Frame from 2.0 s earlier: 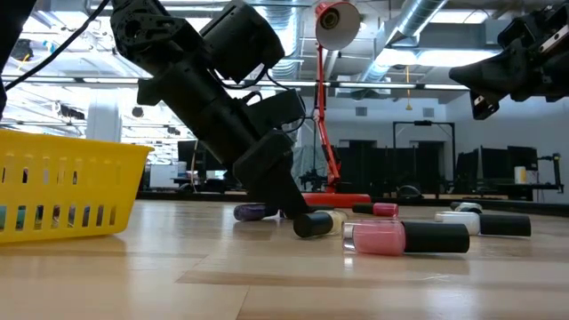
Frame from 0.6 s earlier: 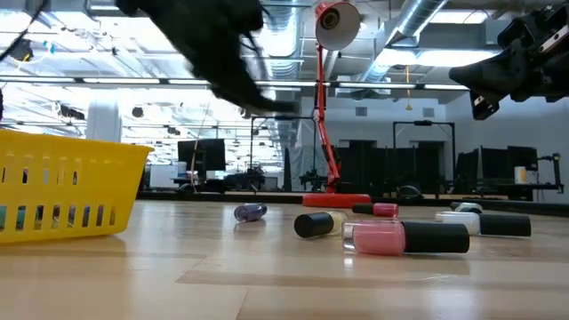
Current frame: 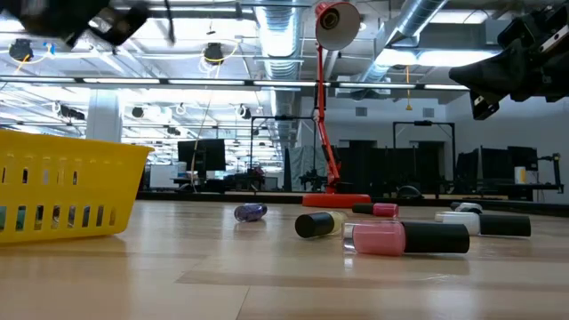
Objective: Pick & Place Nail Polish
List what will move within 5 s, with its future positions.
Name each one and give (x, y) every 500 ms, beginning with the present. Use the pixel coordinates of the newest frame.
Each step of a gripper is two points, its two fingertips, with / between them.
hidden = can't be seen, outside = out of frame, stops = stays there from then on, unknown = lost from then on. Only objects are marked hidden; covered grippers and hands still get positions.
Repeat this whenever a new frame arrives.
dark nail polish bottle: (31, 22) (32, 125) hidden hidden hidden hidden hidden hidden hidden hidden hidden
purple nail polish bottle: (251, 212) (251, 212) (251, 212) (251, 212) (251, 212) (251, 212) (251, 212) (251, 212) (251, 212) (248, 211) (238, 208)
yellow plastic basket: (71, 186) (71, 186) (71, 186) (71, 186) (62, 186) (60, 186) stops
robot's left gripper: (69, 45)/(33, 26) (49, 133)/(11, 126) (22, 146)/outside (3, 174)/outside outside outside (118, 130)/(69, 116) (257, 101)/(257, 92) (284, 147)/(294, 142) (263, 191)/(275, 195) (241, 203)/(251, 211)

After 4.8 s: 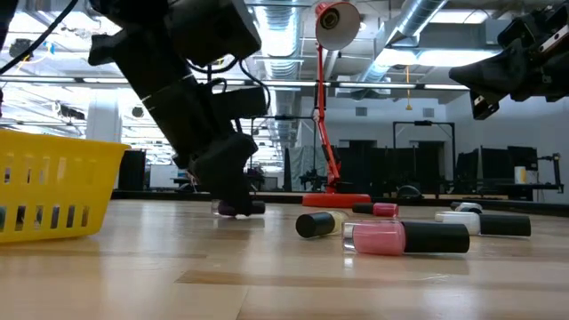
purple nail polish bottle: (238, 208) (237, 209) (236, 209) (216, 84) (4, 32) hidden hidden hidden hidden hidden hidden
robot's left gripper: (240, 201)/(249, 210) (235, 218)/(241, 224) (240, 215)/(241, 216) (233, 82)/(231, 80) (29, 24)/(9, 12) outside (15, 167)/outside (27, 166)/outside (150, 58)/(133, 44) outside outside
robot's right gripper: (449, 75)/(449, 75) (449, 75)/(449, 75) (449, 75)/(449, 75) (449, 75)/(449, 75) (449, 75)/(449, 75) (449, 75)/(449, 75) (449, 75)/(449, 75) (449, 75)/(449, 75) (449, 74)/(449, 74) (443, 49)/(443, 49) (433, 73)/(437, 84)

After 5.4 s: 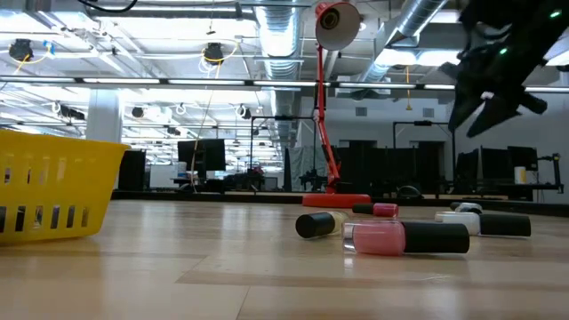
yellow plastic basket: (56, 186) (56, 186) (56, 186) (56, 186) (56, 186) (56, 186) (58, 183) (62, 180) (69, 184) (75, 187) (75, 187)
pale silvery nail polish bottle: (465, 208) (463, 208) (461, 208) (449, 198) (351, 144) (199, 105) hidden hidden hidden hidden hidden
robot's left gripper: outside outside (117, 19)/(117, 19) (118, 23)/(118, 22) (118, 23)/(118, 22) (118, 23)/(118, 23) (118, 23)/(118, 23) (118, 23)/(118, 23) (118, 23)/(118, 23) (119, 22)/(118, 22) (112, 21)/(112, 21)
robot's right gripper: (446, 130)/(464, 136) (447, 186)/(472, 186) (452, 214)/(471, 212) (454, 212)/(463, 212) (346, 142)/(354, 147) (191, 110)/(202, 118) (55, 98)/(73, 111) (29, 154)/(53, 165) (22, 141)/(67, 163) (219, 45)/(236, 59) (333, 110)/(343, 113)

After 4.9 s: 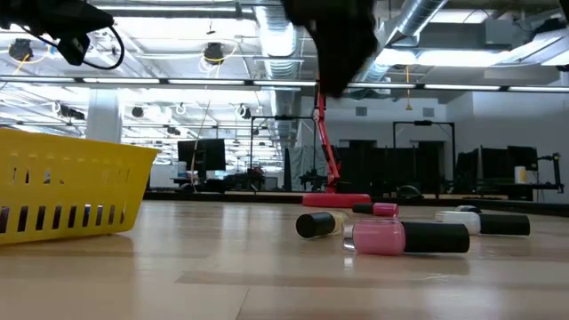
deep pink nail polish bottle: (375, 209) (375, 209) (375, 209) (375, 209) (375, 209) (375, 209) (375, 209) (376, 209) (347, 186) (301, 147) (225, 73)
robot's left gripper: (112, 22)/(112, 21) (127, 36)/(127, 36) (98, 16)/(98, 16) (117, 26)/(117, 26) (152, 67)/(152, 67) (156, 73)/(156, 73) (155, 73)/(155, 73) (156, 75)/(156, 74) (156, 72)/(156, 72) (144, 48)/(143, 47) (142, 45)/(141, 43)
robot's right gripper: (322, 99)/(333, 101) (370, 145)/(380, 147) (364, 147)/(374, 151) (360, 155)/(372, 159) (365, 180)/(377, 182) (356, 179)/(367, 181) (363, 224)/(372, 220) (366, 222)/(369, 222) (342, 204)/(345, 204) (282, 152)/(285, 154) (211, 72)/(215, 76)

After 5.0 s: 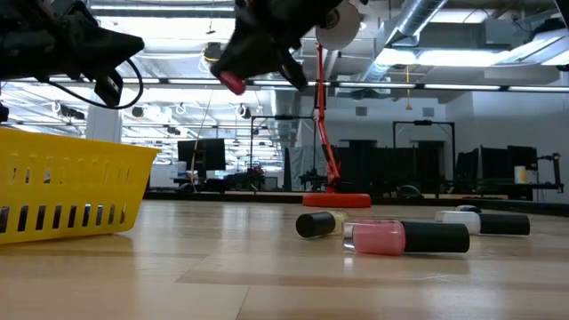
deep pink nail polish bottle: (228, 78) (186, 8) (87, 26) (75, 76) (69, 120) (83, 140) (89, 164) (80, 180) stops
robot's left gripper: (142, 45)/(142, 43) (142, 45)/(141, 43) (142, 41)/(141, 40) (142, 40)/(141, 39) (142, 39)/(141, 38) (142, 38)/(141, 37) (142, 38)/(141, 37) (142, 37)/(141, 36) stops
robot's right gripper: (213, 75)/(217, 80) outside/(175, 4) (72, 5)/(78, 13) (16, 65)/(26, 73) (47, 114)/(56, 121) (66, 137)/(77, 144) (65, 132)/(82, 144) (158, 50)/(171, 73) (225, 84)/(228, 101) (272, 125)/(268, 135) (283, 146)/(278, 154)

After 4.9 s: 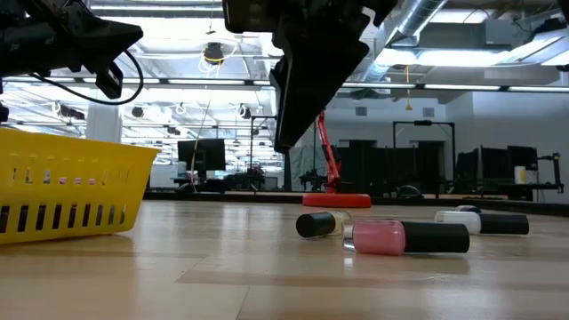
robot's left gripper: (141, 33)/(141, 32) (145, 40)/(144, 39) (150, 54)/(149, 53) (151, 56)/(150, 56) (149, 35)/(149, 34) (153, 42)/(153, 41) (155, 53)/(155, 52) (141, 38)/(140, 38) (139, 35)/(138, 34) (145, 71)/(145, 71) (142, 69)/(141, 69)
robot's right gripper: (285, 147)/(279, 154) (286, 142)/(278, 151) (287, 146)/(275, 152) (292, 148)/(280, 153) (298, 169)/(286, 170) (297, 176)/(284, 176) (292, 174)/(277, 174) (295, 174)/(278, 174) (293, 174)/(277, 174) (289, 172)/(270, 172) (303, 184)/(271, 183)

